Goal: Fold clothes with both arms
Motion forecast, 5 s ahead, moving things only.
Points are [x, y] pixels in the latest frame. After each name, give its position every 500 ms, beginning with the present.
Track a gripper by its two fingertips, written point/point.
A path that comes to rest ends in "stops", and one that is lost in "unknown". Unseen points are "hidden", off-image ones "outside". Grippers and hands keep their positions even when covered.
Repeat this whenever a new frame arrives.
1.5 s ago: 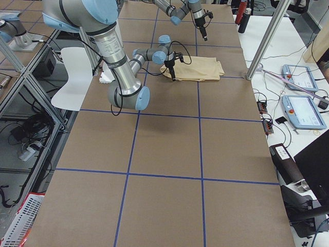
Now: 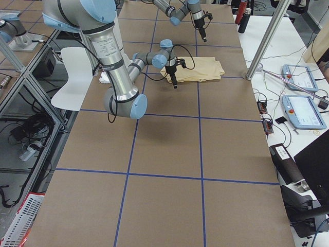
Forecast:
robot's right gripper: [173, 82]/[175, 88] [174, 78]/[177, 85] [182, 71]/[186, 77] [189, 72]/[193, 77] [189, 74]/[194, 79] [189, 76]/[194, 81] [190, 77]/[194, 82] [192, 79]/[194, 82] [193, 79]/[195, 82] [194, 80]/[197, 83] [197, 86]/[199, 89]

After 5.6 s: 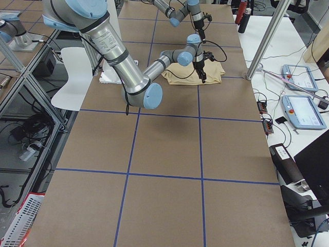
robot's right gripper: [200, 80]/[203, 84] [204, 71]/[208, 75] [200, 68]/[203, 73] [186, 66]/[187, 75] [183, 64]/[180, 73] [178, 67]/[171, 75] [175, 70]/[167, 77] [174, 72]/[166, 78] [173, 72]/[166, 79] stops

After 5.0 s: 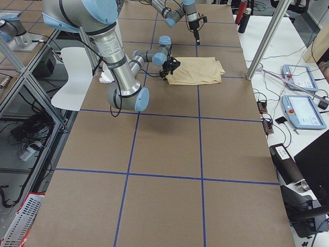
robot's left gripper: [198, 43]/[198, 45] [197, 44]/[198, 46] [197, 44]/[198, 46] [197, 44]/[198, 46] [197, 44]/[198, 46] [188, 49]/[189, 50] [172, 53]/[175, 54] [167, 57]/[170, 59] [165, 59]/[168, 61] stops
robot's right gripper: [172, 74]/[165, 80] [171, 75]/[165, 80] [171, 75]/[166, 80] [170, 77]/[169, 77] stops

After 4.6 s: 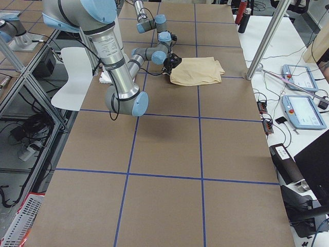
pale yellow shirt: [194, 71] [191, 71] [187, 72] [182, 73] [178, 73] [182, 73] [186, 73] [190, 73] [191, 73] stops
robot's left gripper: [166, 61]/[167, 62] [166, 61]/[166, 61] [159, 61]/[159, 61] [151, 59]/[151, 59] [154, 57]/[155, 57] [170, 51]/[170, 51] [187, 49]/[188, 49] [196, 53]/[197, 53] [198, 55]/[198, 55] [197, 54]/[200, 55] [197, 48]/[200, 49]
robot's right gripper: [170, 74]/[170, 74] [169, 75]/[169, 75] [159, 75]/[159, 75] [149, 74]/[149, 74] [155, 74]/[154, 74] [170, 72]/[170, 73] [189, 71]/[188, 71] [203, 70]/[202, 71] [205, 74]/[205, 74] [208, 70]/[202, 76] [211, 67]/[204, 76]

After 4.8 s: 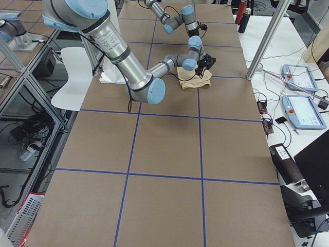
robot's left gripper: [196, 52]/[200, 54] [199, 40]/[202, 42] [206, 28]/[208, 31] [208, 23]/[211, 25] [206, 22]/[209, 25] [206, 18]/[207, 22] [206, 5]/[205, 12] outside/[201, 2] outside outside/[186, 1] outside/[186, 1]
robot's right gripper: [209, 68]/[202, 76] [216, 69]/[210, 78] [227, 73]/[222, 84] [222, 87]/[220, 99] [222, 110]/[224, 123] [211, 130]/[213, 145] [203, 138]/[204, 153] [200, 141]/[200, 156] [194, 137]/[193, 152] [186, 142]/[185, 158] [182, 148]/[181, 164]

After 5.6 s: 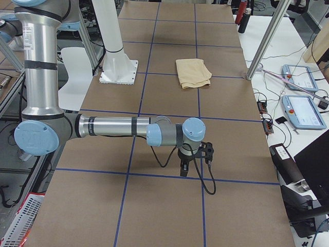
robot's right gripper: [183, 155]/[182, 172] [185, 159]/[183, 176] stops

